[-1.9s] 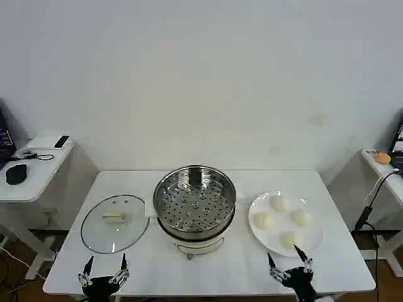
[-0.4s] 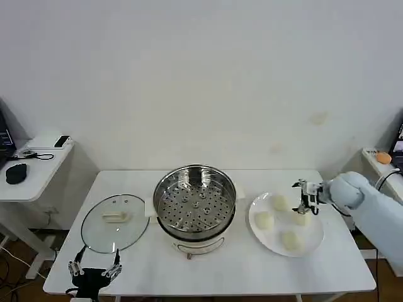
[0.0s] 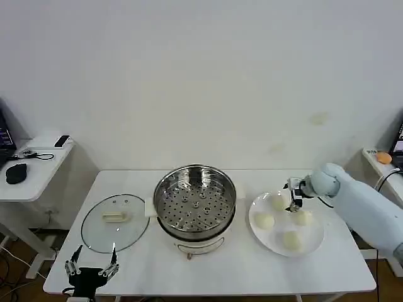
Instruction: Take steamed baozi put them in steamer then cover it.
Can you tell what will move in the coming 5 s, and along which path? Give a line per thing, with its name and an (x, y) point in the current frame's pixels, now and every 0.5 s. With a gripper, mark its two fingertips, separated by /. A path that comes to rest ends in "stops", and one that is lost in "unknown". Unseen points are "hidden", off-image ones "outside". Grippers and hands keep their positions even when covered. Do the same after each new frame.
white baozi: (281, 203) (281, 203) (281, 203) (282, 197) (270, 168) (234, 160) (207, 171) (195, 184) stops
robot's left gripper: (86, 243)/(115, 245) (85, 243)/(114, 245) (85, 242)/(114, 244) (85, 242)/(114, 244) (88, 241)/(117, 243) (82, 240)/(111, 242) (75, 242)/(105, 243) (75, 242)/(105, 242) (75, 241)/(105, 241) (78, 237)/(108, 238) (81, 228)/(111, 230)
robot's right gripper: (282, 210)/(280, 193) (280, 212)/(278, 196) (280, 212)/(279, 199) (281, 200)/(279, 186) (259, 168)/(256, 153) (219, 170)/(211, 155) (202, 188)/(190, 177) (200, 194)/(186, 187) (199, 193)/(182, 184) (213, 178)/(197, 164) (269, 191)/(259, 172)

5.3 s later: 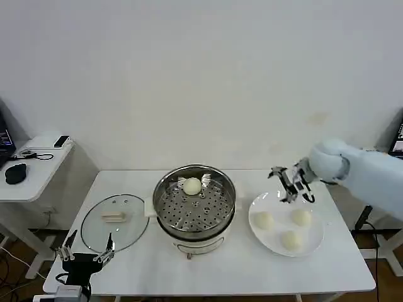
white baozi: (264, 220) (264, 220) (264, 220) (264, 220) (264, 213) (261, 186) (229, 174) (191, 185) (177, 196) (175, 200) (173, 203)
robot's left gripper: (81, 228)/(111, 230) (76, 228)/(106, 230) (75, 228)/(105, 230) (74, 228)/(104, 230) (74, 227)/(105, 229) (76, 224)/(106, 226) (74, 222)/(104, 224) (72, 220)/(102, 222) (72, 221)/(103, 222) (74, 220)/(104, 222) (79, 220)/(109, 222)
robot's right gripper: (279, 210)/(271, 191) (275, 227)/(269, 207) (266, 231)/(261, 212) (263, 230)/(259, 214) (266, 225)/(262, 210) (262, 191)/(260, 174) (215, 183)/(213, 165) (179, 203)/(178, 185) (171, 211)/(170, 194) (171, 210)/(171, 189) (208, 195)/(206, 174)

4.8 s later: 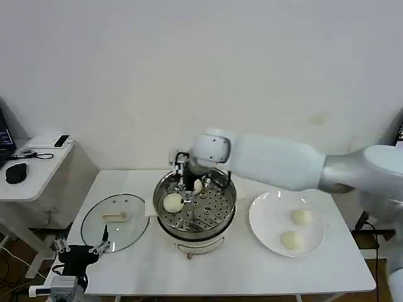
white baozi: (292, 240) (292, 240) (292, 240) (292, 240) (292, 240) (292, 239) (293, 237) (287, 208) (259, 175) (219, 187) (201, 200)
robot's left gripper: (77, 220)/(107, 222) (83, 221)/(113, 224) (84, 224)/(114, 227) (81, 227)/(110, 230) (80, 226)/(109, 229) (80, 226)/(110, 228) (80, 226)/(109, 228) (79, 224)/(109, 227) (75, 224)/(105, 227) (67, 227)/(99, 228) (67, 227)/(98, 228)
robot's right gripper: (185, 197)/(184, 176) (246, 201)/(243, 180) (290, 234)/(285, 212) (298, 251)/(293, 229) (293, 251)/(289, 230) (291, 250)/(288, 234) (292, 245)/(289, 229) (283, 212)/(281, 196) (251, 181)/(247, 165) (211, 195)/(203, 180) (201, 219)/(188, 207)

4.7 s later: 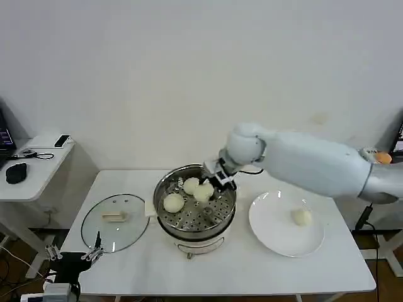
white baozi: (203, 193) (200, 206) (196, 219) stops
white baozi: (302, 218) (302, 218) (302, 218) (302, 218) (302, 218) (302, 218) (302, 218) (302, 217) (302, 215) (302, 213) (300, 205)
robot's left gripper: (68, 226)/(99, 228) (67, 227)/(98, 228) (66, 227)/(97, 228) (67, 225)/(98, 226) (74, 221)/(105, 224) (82, 220)/(111, 223) (83, 222)/(112, 225) (79, 223)/(109, 226) stops
robot's right gripper: (204, 208)/(194, 194) (201, 224)/(187, 213) (204, 230)/(185, 216) (207, 208)/(191, 192) (243, 192)/(233, 172) (287, 205)/(280, 185) (303, 219)/(298, 200) (303, 225)/(299, 206) (301, 226)/(297, 208) (302, 225)/(298, 211) (300, 214)/(297, 198)

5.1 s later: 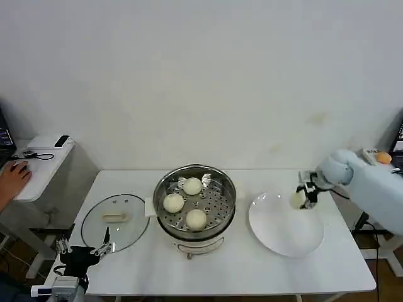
white baozi: (298, 199) (265, 166) (220, 172) (210, 189) (211, 193) (212, 196) stops
robot's left gripper: (79, 221)/(108, 224) (79, 220)/(108, 222) (77, 219)/(107, 221) (76, 219)/(106, 221) (78, 219)/(108, 221) (77, 218)/(106, 221) (79, 220)/(109, 223) (82, 220)/(111, 223) (84, 216)/(111, 222) (99, 213)/(117, 225) (110, 215)/(118, 229)
robot's right gripper: (297, 207)/(293, 192) (260, 174)/(257, 158) (218, 184)/(215, 167) (209, 201)/(207, 184) (211, 207)/(209, 191) (211, 202)/(208, 182) (201, 181)/(204, 160) (203, 164)/(218, 147) (254, 179)/(276, 171) (290, 210)/(315, 205) (299, 222)/(325, 219)

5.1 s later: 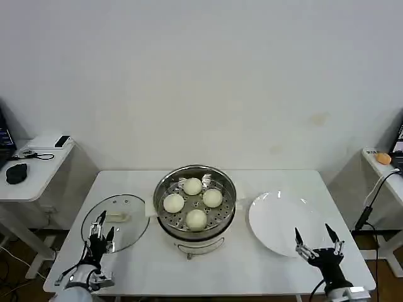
glass lid with cream handle: (115, 224) (115, 224) (115, 224) (113, 223) (109, 221) (94, 211) (96, 201) (126, 199) (156, 196) (179, 194) (190, 197)
robot's left gripper: (110, 214)/(118, 228) (110, 206)/(115, 220) (113, 203)/(117, 217) (115, 207)/(115, 207) (111, 205)/(111, 205) (97, 194)/(97, 194) (94, 182)/(94, 182) (129, 175)/(129, 175) (158, 174)/(158, 174) (181, 174)/(181, 174) (197, 178)/(197, 178)
robot's right gripper: (299, 224)/(325, 222) (299, 231)/(325, 229) (299, 232)/(324, 231) (295, 233)/(320, 232) (295, 232)/(320, 231) (291, 233)/(316, 230) (286, 235)/(310, 231) (280, 238)/(305, 234) (274, 240)/(298, 235) (269, 243)/(293, 237) (266, 244)/(289, 238)

